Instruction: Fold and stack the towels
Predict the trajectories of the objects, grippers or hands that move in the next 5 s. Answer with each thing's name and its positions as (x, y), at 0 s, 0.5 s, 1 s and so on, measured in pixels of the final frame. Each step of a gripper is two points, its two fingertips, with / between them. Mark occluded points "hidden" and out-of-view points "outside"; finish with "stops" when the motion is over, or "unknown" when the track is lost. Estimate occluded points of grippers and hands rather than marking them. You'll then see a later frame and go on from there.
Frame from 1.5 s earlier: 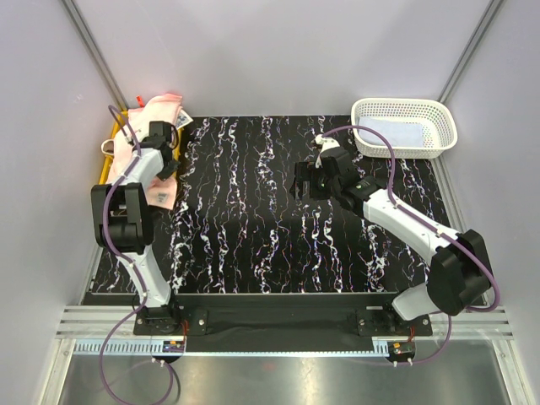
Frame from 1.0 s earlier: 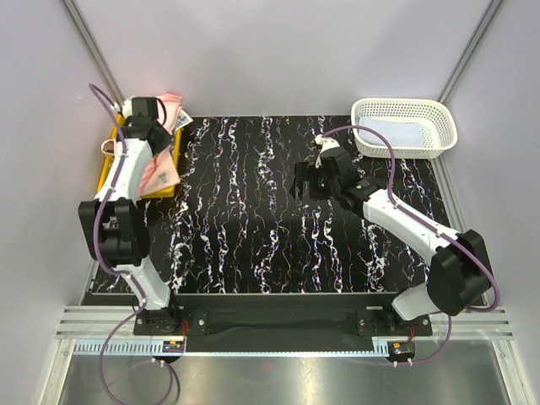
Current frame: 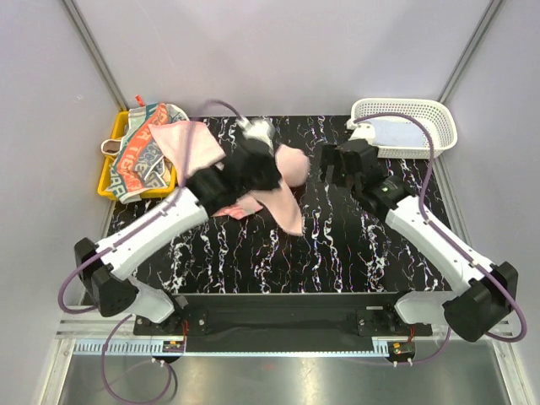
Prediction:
pale pink towel: (283, 184) (300, 213) (318, 241) (320, 244) (320, 243) (320, 242) (315, 239) (312, 236) stops
pink striped towel: (205, 168) (202, 168) (199, 167) (199, 166) (186, 163) (158, 164) (156, 164) (152, 157) (145, 159) stops
robot's left gripper: (280, 176)/(280, 176) (293, 270)/(294, 270) (231, 209)/(253, 202) (215, 203)/(233, 196) (188, 161)/(188, 161) (114, 155)/(114, 155) (113, 134)/(113, 134) (101, 132)/(113, 118) (180, 132)/(199, 119) (255, 193)/(271, 188) (270, 198)/(285, 195)
robot's right gripper: (320, 167)/(351, 169) (325, 174)/(355, 177) (322, 204)/(350, 207) (313, 206)/(340, 209) (308, 202)/(334, 205) (297, 196)/(322, 198) (296, 195)/(300, 195) (284, 174)/(290, 174) (335, 171)/(344, 173) (348, 184)/(357, 186) (346, 187)/(356, 190)

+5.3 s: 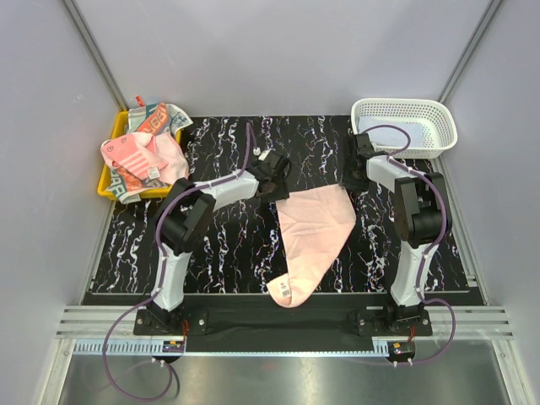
pale pink towel: (311, 236) (311, 236) (311, 236) (309, 234) (306, 231) (305, 230) (305, 230) (305, 222) (313, 219) (325, 212) (336, 205)
robot's left gripper: (274, 199)/(285, 197) (277, 197)/(277, 197) (276, 197)/(276, 197) (270, 193)/(270, 193) (269, 184)/(269, 184) (269, 186)/(269, 186) (268, 186)/(268, 186) (265, 178)/(265, 178) (270, 188)/(270, 188) (244, 175)/(244, 175) (256, 160)/(266, 160)
robot's right gripper: (344, 187)/(356, 190) (340, 185)/(353, 188) (344, 184)/(348, 185) (344, 183)/(344, 183) (336, 169)/(345, 172) (327, 179)/(338, 181) (333, 180)/(335, 181) (335, 162)/(335, 162) (355, 150)/(355, 150) (372, 141)/(372, 141) (340, 139)/(340, 139)

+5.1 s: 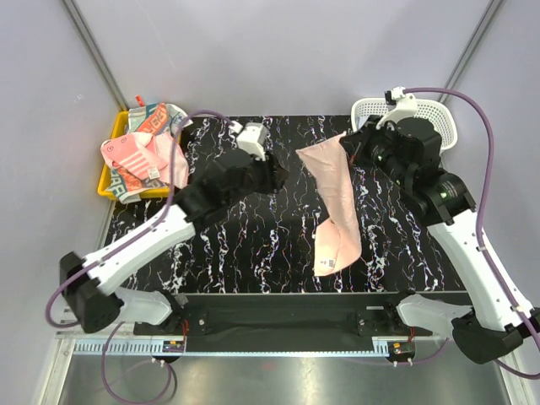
pale pink towel: (335, 204) (334, 205) (333, 206) (331, 207) (328, 208) (329, 208) (331, 208) (321, 184) stops
robot's left gripper: (275, 169)/(287, 171) (292, 154)/(307, 160) (294, 152)/(306, 158) (306, 157)/(313, 163) (308, 157)/(310, 157) (309, 160)/(309, 157) (309, 163)/(310, 165) (261, 156)/(279, 151) (285, 221)/(307, 224) (304, 245)/(324, 249) (318, 245)/(318, 245)
robot's right gripper: (341, 138)/(341, 138) (345, 137)/(345, 137) (347, 141)/(347, 141) (343, 143)/(343, 143) (332, 140)/(332, 140) (332, 139)/(332, 139) (334, 134)/(334, 134) (323, 89)/(332, 93) (342, 156)/(365, 164) (353, 193)/(361, 197) (347, 193)/(356, 197)

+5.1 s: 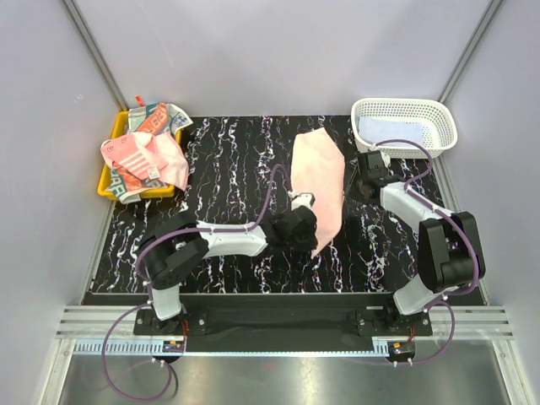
pale pink towel: (319, 187) (312, 181) (308, 180) (308, 180) (308, 180) (309, 181) (309, 181) (309, 187) (304, 212) (301, 228) (300, 232)
robot's left gripper: (316, 241)/(316, 241) (280, 215)/(280, 215) (279, 215)/(279, 215) (276, 206)/(276, 206) (268, 212)/(275, 209) (259, 222)/(274, 216) (270, 213)/(271, 212) (267, 217)/(267, 217) (260, 274)/(260, 274) (249, 277)/(266, 276) (262, 183)/(278, 179)
robot's right gripper: (347, 194)/(355, 197) (334, 200)/(344, 205) (324, 197)/(332, 200) (336, 187)/(336, 187) (327, 193)/(341, 196) (332, 204)/(345, 207) (330, 205)/(335, 206) (336, 218)/(336, 218) (333, 258)/(333, 258) (330, 247)/(341, 250) (326, 160)/(337, 163)

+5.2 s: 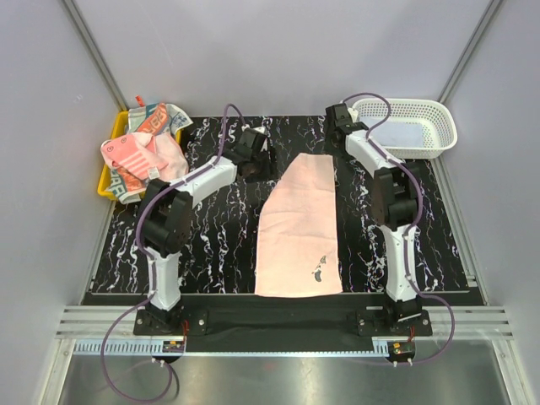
pale pink towel: (300, 232) (300, 232) (300, 232) (300, 231) (296, 240) (297, 250) stops
robot's left gripper: (263, 179)/(279, 177) (266, 181)/(281, 180) (269, 180)/(284, 178) (267, 178)/(282, 175) (244, 164)/(258, 156) (269, 182)/(286, 180) (296, 198)/(314, 202) (292, 200)/(310, 204) (301, 188)/(314, 191) (307, 207)/(318, 210) (302, 205)/(310, 207)
robot's right gripper: (327, 152)/(338, 155) (329, 154)/(340, 156) (329, 154)/(332, 155) (326, 154)/(326, 154) (300, 207)/(300, 207) (321, 263)/(321, 263) (317, 260)/(317, 260) (315, 259)/(315, 259) (314, 258)/(314, 258) (317, 259)/(317, 259) (319, 261)/(319, 261)

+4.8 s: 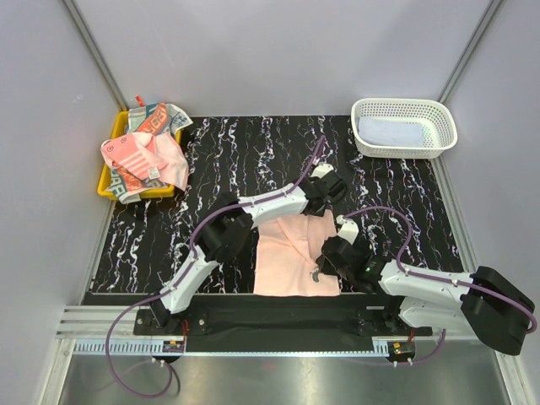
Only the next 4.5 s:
robot's left gripper: (303, 206)/(313, 208) (296, 204)/(307, 206) (297, 202)/(306, 203) (295, 202)/(303, 203) (299, 203)/(300, 203) (294, 198)/(294, 198) (293, 203)/(305, 205) (297, 210)/(306, 211) (296, 210)/(300, 210) (295, 207)/(298, 207)

